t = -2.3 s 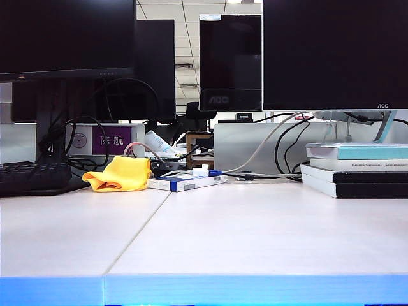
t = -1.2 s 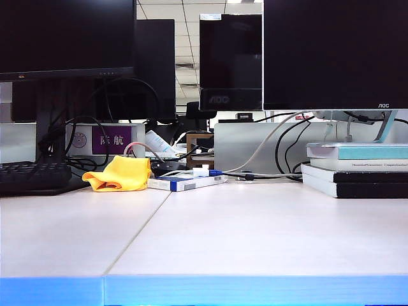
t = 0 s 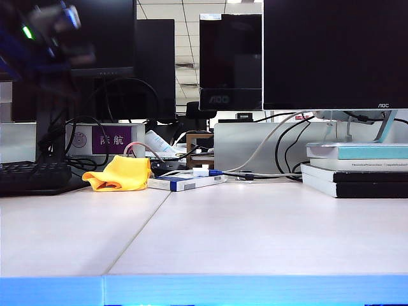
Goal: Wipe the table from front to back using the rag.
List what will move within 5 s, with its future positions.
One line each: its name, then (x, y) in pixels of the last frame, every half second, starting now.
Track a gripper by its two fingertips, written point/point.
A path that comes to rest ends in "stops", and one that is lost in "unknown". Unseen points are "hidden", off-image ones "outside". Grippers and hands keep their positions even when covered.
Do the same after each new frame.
yellow rag: (119, 175) (119, 175) (119, 175) (119, 177) (118, 179) (118, 180) (113, 181) (108, 183) (105, 185) (99, 188) (82, 193)
robot's left gripper: (83, 100)/(85, 100) (105, 163)/(132, 163) (127, 158)/(148, 158) (121, 182)/(142, 183) (131, 182)/(132, 182) (131, 179)/(132, 179) (125, 188)/(127, 188) (121, 192)/(123, 192) (119, 196)/(121, 196) (116, 199)/(118, 199) (100, 209)/(102, 210)

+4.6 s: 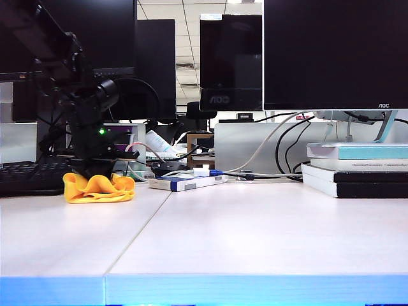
yellow rag: (98, 188) (78, 194) (44, 206) (13, 216) (0, 223) (0, 223) (0, 221) (32, 220) (57, 219) stops
robot's left gripper: (113, 200)/(115, 200) (95, 211)/(97, 211) (47, 224)/(49, 224) (11, 241)/(14, 241) outside outside outside (9, 176)/(11, 176) (35, 115)/(47, 112) (18, 29)/(21, 28) outside
robot's right gripper: outside outside outside outside outside outside outside outside outside outside (248, 27)/(248, 27)

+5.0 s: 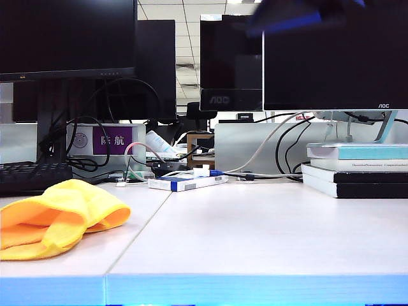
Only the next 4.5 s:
robot's right gripper: (249, 32)/(249, 32) (257, 66)/(257, 66) (257, 66)/(257, 66) (257, 66)/(257, 66) (257, 67)/(257, 67) (257, 67)/(257, 67) (264, 61)/(264, 61) (405, 63)/(405, 63) outside outside

